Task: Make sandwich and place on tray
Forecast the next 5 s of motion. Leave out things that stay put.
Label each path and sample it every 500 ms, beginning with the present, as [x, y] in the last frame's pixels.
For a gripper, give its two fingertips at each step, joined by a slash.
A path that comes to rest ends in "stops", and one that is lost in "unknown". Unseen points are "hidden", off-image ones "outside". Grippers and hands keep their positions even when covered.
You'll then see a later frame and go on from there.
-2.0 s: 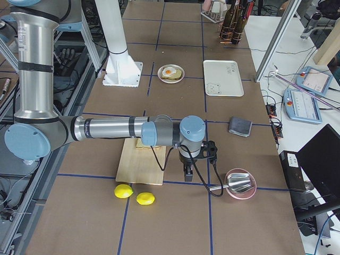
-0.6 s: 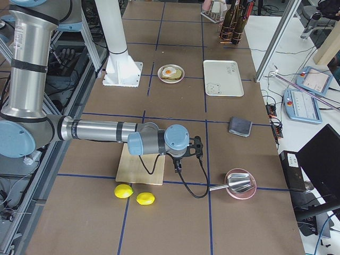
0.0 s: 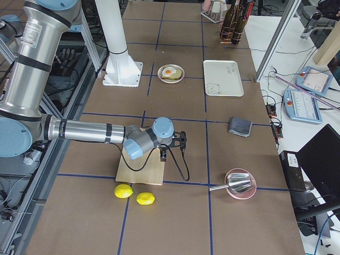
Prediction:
plain bread slice: hidden [149, 142] [149, 142] [149, 142] [149, 142] [149, 141] [150, 138] [151, 134] [151, 132] hidden [173, 69]
robot's right gripper: [165, 141]/[164, 157] [157, 139]/[156, 154] [154, 138]/[152, 151] [153, 140]/[151, 150] [151, 142]/[149, 152] [150, 144]/[148, 152] [149, 146]/[149, 150] [150, 142]/[150, 144] [157, 127]/[157, 128] [171, 93]/[171, 94] [175, 74]/[175, 75]

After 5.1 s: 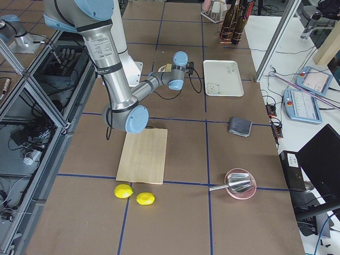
robot's left gripper: outside outside outside outside outside [188, 8]/[185, 9] [181, 33]/[181, 34] [174, 54]/[175, 55] [170, 62]/[170, 63] [169, 64]/[169, 65] [169, 66]/[169, 66]
robot's right gripper: [175, 73]/[174, 74] [172, 73]/[172, 73] [171, 74]/[171, 74] [171, 74]/[171, 75] [173, 67]/[172, 77] [177, 71]/[175, 84] [180, 84]/[177, 97] [181, 88]/[177, 101] stops

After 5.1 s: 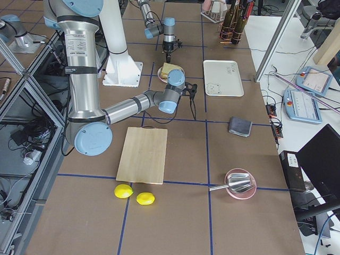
plain bread slice: [171, 70] [171, 70] [173, 69] [184, 69] [204, 69] [216, 70] [221, 72] stops
round white plate: [171, 74] [171, 74] [173, 74] [183, 73] [203, 73] [216, 74] [220, 76] stops
bread slice with fried egg: [172, 74] [172, 74] [173, 74] [184, 73] [203, 73] [216, 74] [220, 76] stops
robot's left gripper: [169, 66]/[169, 67] [170, 67]/[170, 68] [171, 68]/[171, 68] [177, 65]/[177, 65] [196, 65]/[196, 65] [209, 69]/[210, 69] [212, 70]/[213, 70] [212, 69]/[214, 69] [209, 57]/[211, 57] [201, 32]/[202, 32] [202, 4]/[201, 5]
robot's right gripper: [181, 89]/[177, 102] [181, 89]/[177, 102] [181, 89]/[177, 103] [180, 91]/[176, 105] [177, 96]/[173, 110] [175, 98]/[171, 112] [175, 98]/[171, 112] [175, 98]/[172, 112] [179, 100]/[175, 114] [187, 114]/[183, 129] [189, 140]/[188, 158]

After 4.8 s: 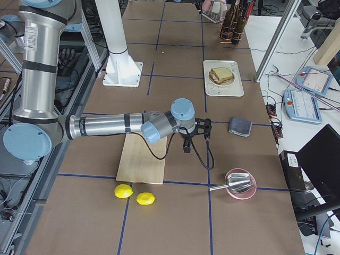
robot's left gripper: [201, 14]/[201, 15] outside outside outside outside outside outside outside stops
robot's right gripper: [190, 131]/[188, 148] [183, 149]/[184, 167] [178, 153]/[180, 171] [178, 152]/[180, 170] [179, 149]/[181, 168] [177, 150]/[178, 168] [174, 152]/[175, 170] [173, 152]/[174, 170] [172, 153]/[173, 171] stops

